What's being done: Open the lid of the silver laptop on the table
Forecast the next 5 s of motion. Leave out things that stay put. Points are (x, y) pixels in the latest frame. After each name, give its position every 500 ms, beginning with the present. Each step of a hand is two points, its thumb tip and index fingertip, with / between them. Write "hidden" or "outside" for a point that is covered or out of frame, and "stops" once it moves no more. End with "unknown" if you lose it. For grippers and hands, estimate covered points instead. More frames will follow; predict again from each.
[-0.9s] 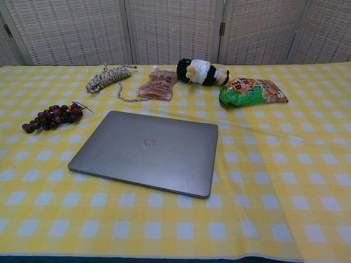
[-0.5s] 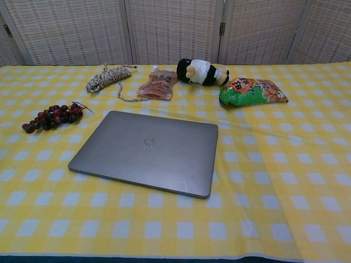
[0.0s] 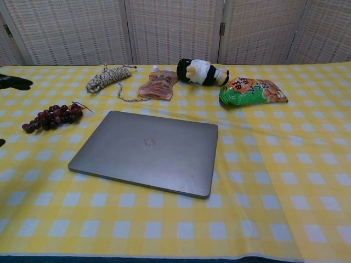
silver laptop: (148, 151) (148, 151) (148, 151) (148, 150) (149, 149) (151, 147) (156, 142) (160, 139) (160, 138) (161, 137) (162, 135)
left robot hand: (4, 141)/(32, 83) (87, 170)/(121, 117) (118, 182)/(151, 133) (128, 183)/(157, 136) (130, 178)/(156, 131) (132, 173)/(156, 125) (139, 155)/(158, 106) (148, 128)/(164, 83) (148, 117)/(164, 71) (150, 115)/(166, 70) (151, 111)/(167, 66)
right robot hand: outside outside outside outside outside outside outside outside (302, 192)/(252, 149) (239, 188)/(202, 152) (225, 195)/(190, 164)

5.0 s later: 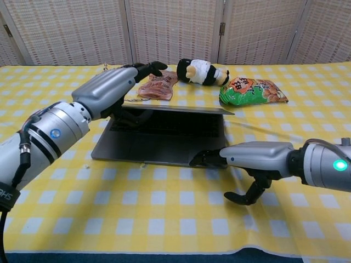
silver laptop: (162, 135) (164, 132) (164, 129) (165, 122) (167, 113) (169, 107) (169, 102) (168, 98) stops
left robot hand: (151, 111)/(167, 66) (151, 111)/(168, 69) (150, 110)/(166, 69) (154, 91)/(166, 52) (161, 72)/(170, 33) (166, 62)/(177, 22) (156, 54)/(167, 15) (137, 47)/(143, 11) (123, 45)/(126, 11) (116, 50)/(121, 15) (79, 52)/(86, 15)
right robot hand: (225, 195)/(190, 164) (221, 195)/(187, 165) (216, 194)/(184, 164) (213, 194)/(181, 165) (212, 193)/(180, 163) (210, 189)/(178, 159) (209, 188)/(177, 158) (208, 188)/(177, 159) (210, 187)/(178, 158) (213, 180)/(181, 150) (234, 159)/(200, 127)

